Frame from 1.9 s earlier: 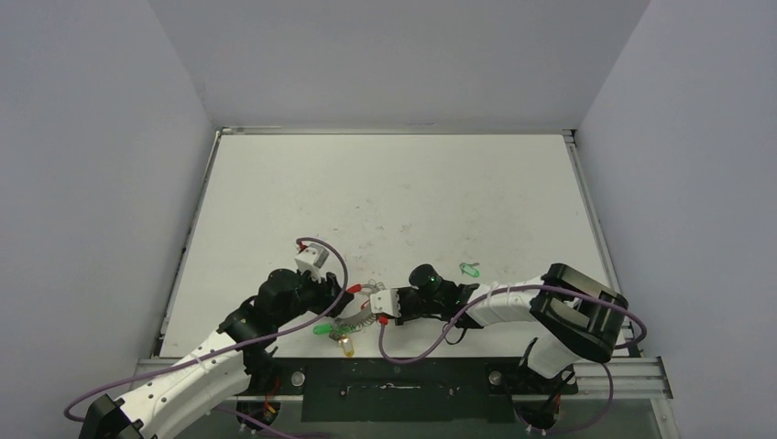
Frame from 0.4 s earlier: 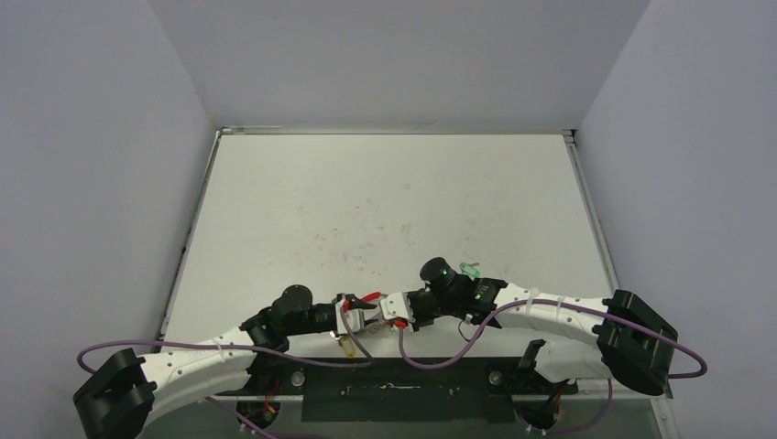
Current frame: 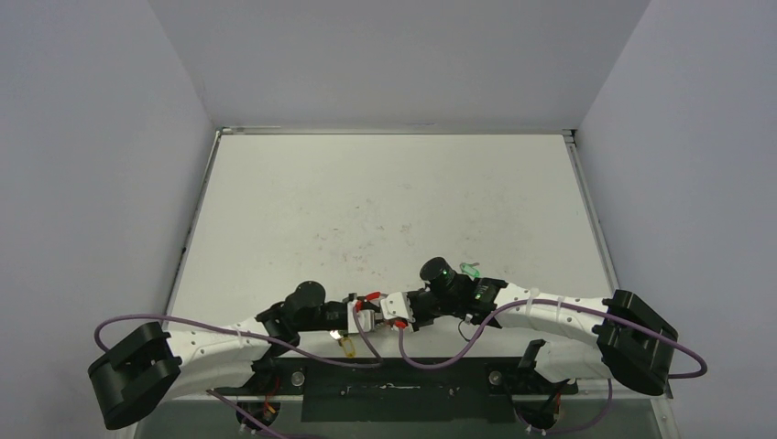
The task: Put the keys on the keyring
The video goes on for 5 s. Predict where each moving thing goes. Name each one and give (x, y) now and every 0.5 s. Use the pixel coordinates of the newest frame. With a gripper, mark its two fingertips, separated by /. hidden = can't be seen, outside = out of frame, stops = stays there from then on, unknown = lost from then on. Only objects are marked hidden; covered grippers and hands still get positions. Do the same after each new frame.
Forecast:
robot's left gripper: (387, 310)/(387, 318) (388, 314)/(388, 316) (387, 314)/(387, 317) (383, 314)/(383, 317) (378, 314)/(378, 316) (378, 313)/(378, 315) stops
robot's right gripper: (393, 320)/(392, 318) (394, 320)/(393, 318) (394, 319)/(393, 317) (390, 315)/(389, 312) (388, 314)/(388, 310) (384, 321)/(382, 311) (384, 316)/(384, 310) (383, 313)/(383, 310) (380, 312)/(379, 309) (381, 322)/(380, 310) (380, 319)/(379, 306)

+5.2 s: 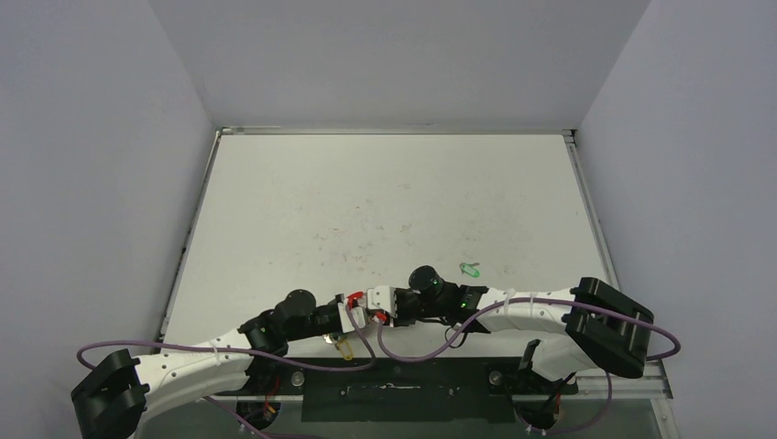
large metal keyring with red grip and tagged keys: (361, 312) (361, 310) (362, 309) (364, 306) (368, 301) (372, 298) (378, 298) (383, 307) (387, 315) (386, 324) (384, 329)
robot's right gripper: (377, 316)/(377, 306) (376, 314)/(375, 311) (379, 314)/(378, 311) (381, 313)/(381, 310) (384, 307)/(384, 305) (385, 298)/(385, 296) (387, 291)/(388, 289) (390, 286)/(391, 284) (391, 289)/(392, 288) (390, 294)/(399, 278) (383, 308)/(385, 287)

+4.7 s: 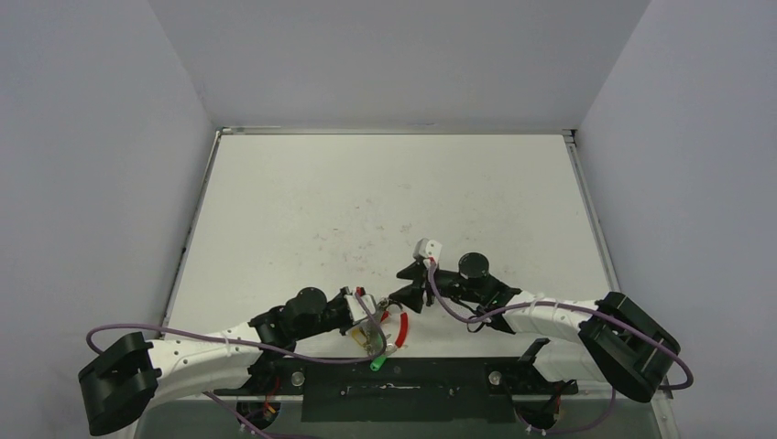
large metal keyring with red grip and tagged keys: (385, 329) (384, 330) (384, 330) (384, 326) (385, 325) (385, 326) (386, 327) (381, 318) (372, 302) stops
robot's left gripper: (374, 304)/(375, 306) (374, 305)/(375, 307) (374, 305)/(375, 307) (371, 294)/(376, 307) (375, 303)/(377, 310) (375, 300)/(378, 309) (377, 301)/(379, 307) (378, 302)/(378, 305) (372, 295)/(373, 297) stops
robot's right gripper: (389, 295)/(395, 276) (379, 318)/(379, 300) (376, 308)/(376, 306) (376, 305)/(376, 302) (380, 305)/(380, 302) (382, 308)/(382, 305) (382, 310)/(381, 307) (380, 313)/(382, 284) (402, 259)/(428, 233) (446, 249)/(473, 247) (459, 264)/(472, 263)

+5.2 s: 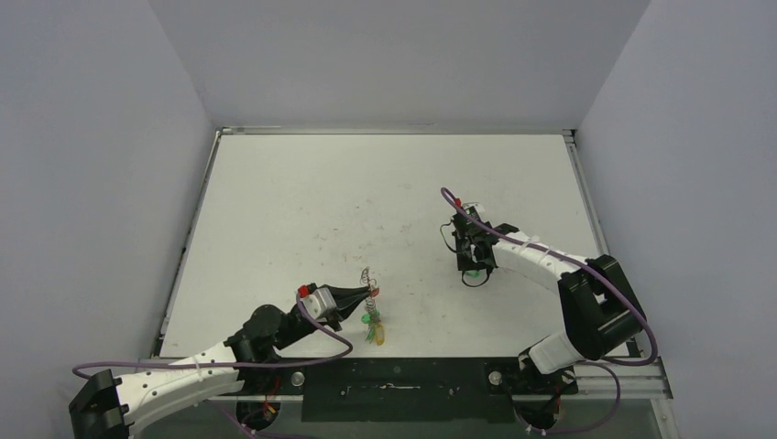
key with green tag: (471, 269) (455, 267) (433, 269) (405, 293) (383, 303) (377, 303) (375, 306) (372, 311) stops
robot's right gripper: (463, 267)/(468, 266) (460, 263)/(462, 263) (431, 265)/(433, 264) (403, 289)/(404, 287) (382, 298)/(382, 295) (379, 294)/(380, 292) (381, 292)/(381, 290) (382, 290)/(383, 288) (382, 300)/(393, 276) (391, 298)/(398, 267) (383, 310)/(380, 291)

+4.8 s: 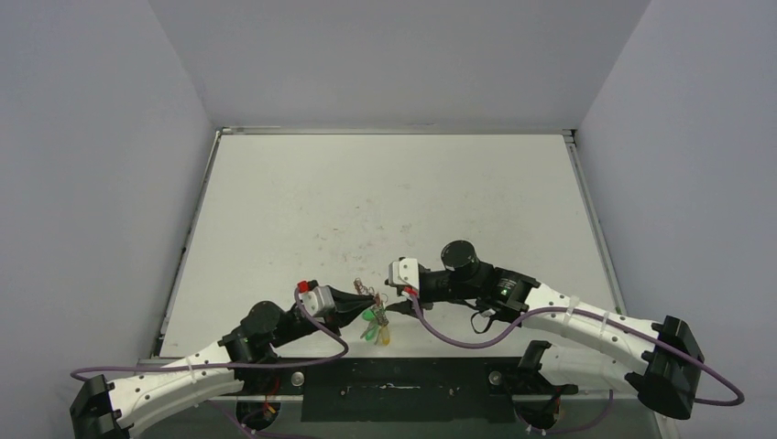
large metal keyring with red grip and tagged keys: (371, 303) (375, 309) (376, 309) (380, 304) (387, 312) stops
robot's right gripper: (385, 307)/(384, 283) (380, 309)/(377, 295) (378, 306)/(378, 303) (383, 298)/(382, 295) (390, 305)/(389, 302) (385, 299)/(385, 297) (384, 295)/(384, 293) (385, 301)/(385, 298) (386, 303)/(386, 300) (387, 303)/(387, 301) (384, 302)/(386, 282)

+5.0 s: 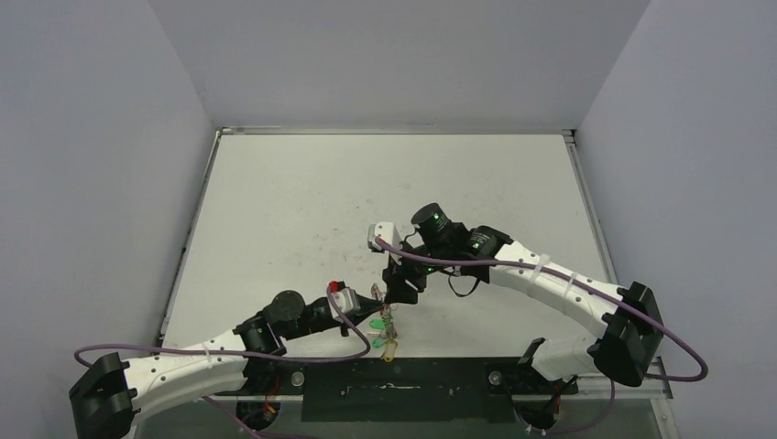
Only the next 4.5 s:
robot's right gripper: (385, 300)/(387, 280) (391, 301)/(389, 289) (386, 305)/(384, 297) (386, 306)/(384, 297) (383, 303)/(382, 300) (388, 303)/(387, 300) stops

